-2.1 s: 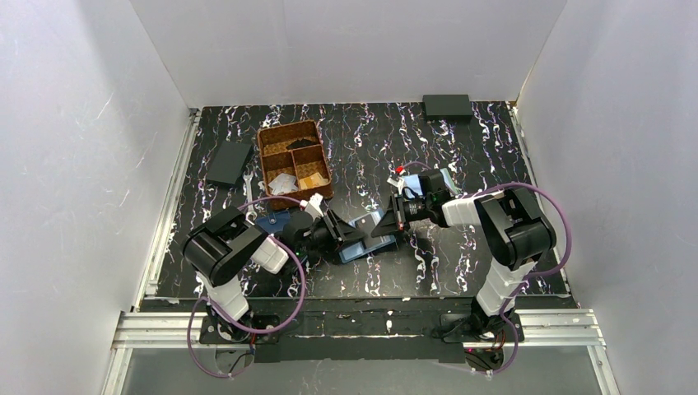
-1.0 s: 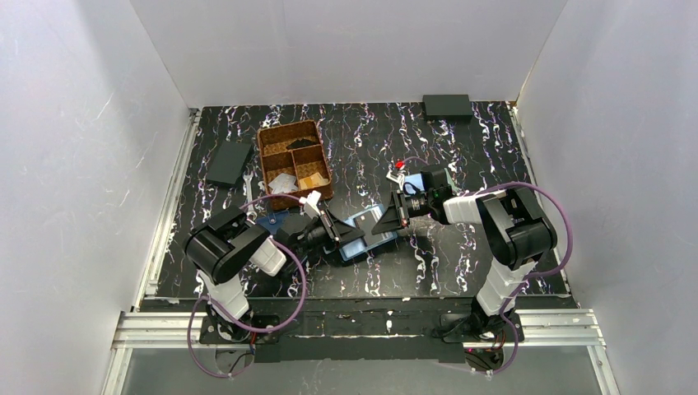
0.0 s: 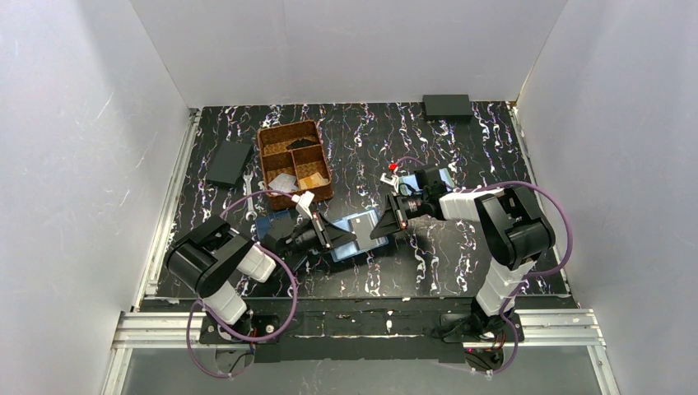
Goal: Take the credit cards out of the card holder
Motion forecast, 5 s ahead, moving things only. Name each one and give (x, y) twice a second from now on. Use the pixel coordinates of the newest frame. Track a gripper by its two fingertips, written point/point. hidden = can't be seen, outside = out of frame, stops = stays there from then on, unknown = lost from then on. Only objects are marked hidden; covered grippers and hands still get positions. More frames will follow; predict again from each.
robot's left gripper: (355, 235)/(356, 234) (349, 235)/(350, 235) (352, 233)/(354, 231) (356, 236)/(359, 233) (360, 234)/(361, 233) (358, 234)/(358, 234) (354, 232)/(354, 232) (359, 231)/(359, 231) (360, 232)/(360, 232) (351, 231)/(351, 231) (340, 229)/(340, 229)
robot's right gripper: (371, 235)/(371, 235) (372, 235)/(372, 235) (373, 236)/(373, 236) (374, 239)/(374, 239) (374, 242)/(374, 242) (375, 237)/(375, 234) (389, 233)/(390, 225) (383, 239)/(382, 232) stops

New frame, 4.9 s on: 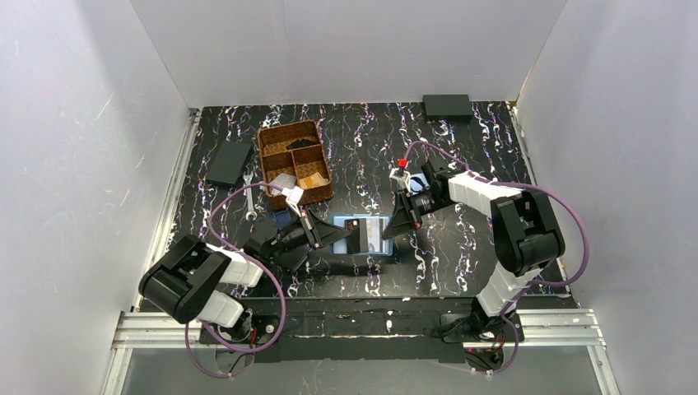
black credit card: (356, 236) (349, 236) (343, 236) (335, 225) (320, 199) (292, 174) (284, 139) (284, 135) (284, 137) (290, 142) (293, 144)
robot's left gripper: (349, 231)/(349, 231) (336, 229)/(337, 229) (333, 231)/(333, 231) (332, 229)/(332, 229) (306, 185)/(306, 185) (284, 168)/(284, 168) (279, 154)/(279, 154) (276, 128)/(276, 127) (279, 132)/(279, 131) (275, 135)/(278, 130) (253, 136)/(267, 124)
robot's right gripper: (382, 235)/(382, 235) (384, 234)/(384, 234) (387, 238)/(387, 238) (398, 231)/(405, 225) (408, 221)/(416, 212) stops

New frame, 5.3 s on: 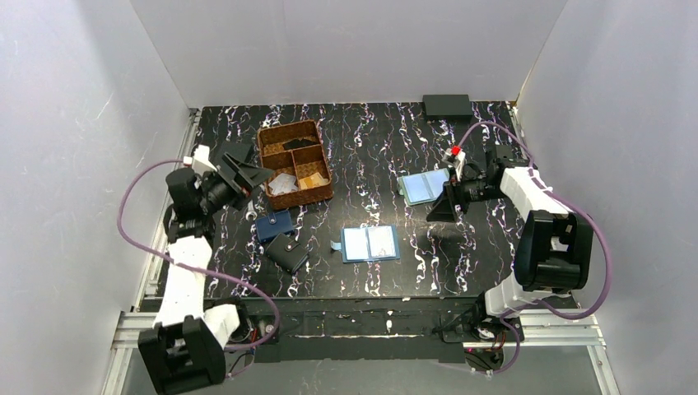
robot's left gripper: (261, 187)/(272, 171) (298, 228)/(309, 222) (320, 255)/(339, 253) (319, 260)/(341, 257) (319, 264)/(339, 259) stops
robot's right gripper: (426, 217)/(432, 206) (431, 221)/(436, 206) (432, 223)/(437, 206) (433, 224)/(438, 207) (433, 226)/(438, 208) (433, 228)/(437, 210) (433, 229)/(437, 210) (407, 248)/(408, 226) (385, 238)/(388, 217) stops

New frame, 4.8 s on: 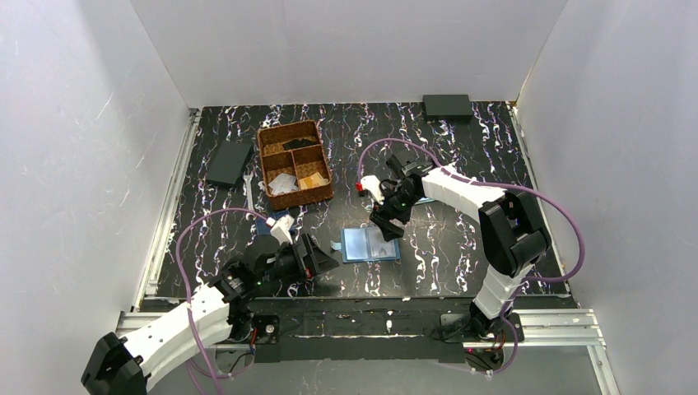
robot's left gripper: (319, 270)/(338, 263) (319, 269)/(338, 262) (325, 261)/(346, 256) (342, 252)/(364, 250) (347, 253)/(368, 251) (353, 251)/(374, 250) (357, 248)/(378, 247) (360, 248)/(381, 247) stops

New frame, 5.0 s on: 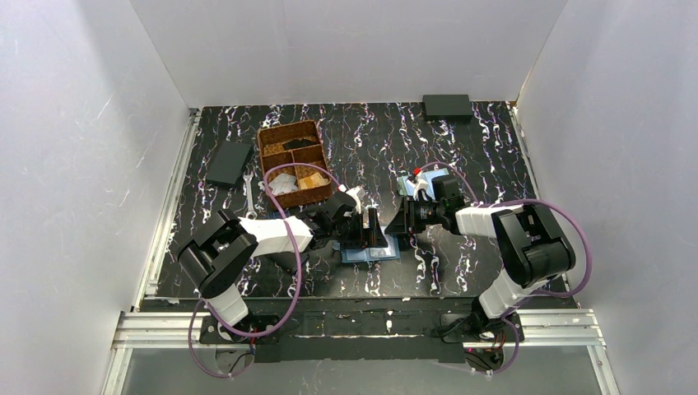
robot's left gripper: (365, 246)/(386, 244) (367, 245)/(388, 244) (367, 245)/(388, 244) (366, 251)/(386, 250) (361, 254)/(379, 253) (356, 251)/(367, 250) (350, 245)/(362, 242) (349, 241)/(361, 239) (352, 231)/(357, 230) (351, 237)/(356, 237) (355, 236)/(356, 236)
robot's right gripper: (385, 231)/(389, 231) (380, 231)/(383, 231) (374, 232)/(377, 232) (366, 234)/(371, 235) (363, 236)/(367, 235) (363, 238)/(366, 238) (370, 237)/(374, 235) (374, 236)/(378, 235) stops

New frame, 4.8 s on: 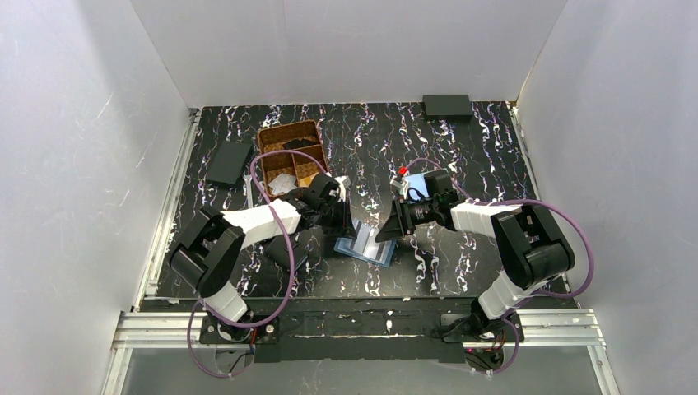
light blue card holder: (365, 243) (365, 239) (370, 229) (374, 223) (377, 221) (376, 221) (369, 226) (359, 235) stops
silver card with dark stripe: (371, 243) (370, 238) (373, 226) (376, 220) (377, 218) (377, 219) (379, 221) (385, 220) (385, 219) (387, 218) (390, 221)
robot's left gripper: (355, 236)/(356, 236) (358, 233)/(359, 233) (365, 222)/(365, 221) (367, 219)/(367, 219) (369, 218)/(369, 217) (366, 219)/(367, 219) (356, 221)/(356, 220) (347, 235)/(348, 234) (325, 232)/(336, 228) (323, 220)/(340, 216) (353, 233)/(366, 213)
robot's right gripper: (375, 238)/(378, 237) (377, 240)/(378, 236) (380, 228)/(381, 226) (378, 224)/(380, 223) (380, 222)/(380, 222) (382, 224)/(382, 224) (388, 224)/(388, 224) (392, 225)/(392, 225) (393, 223)/(393, 223) (396, 222)/(396, 222) (400, 226)/(400, 226)

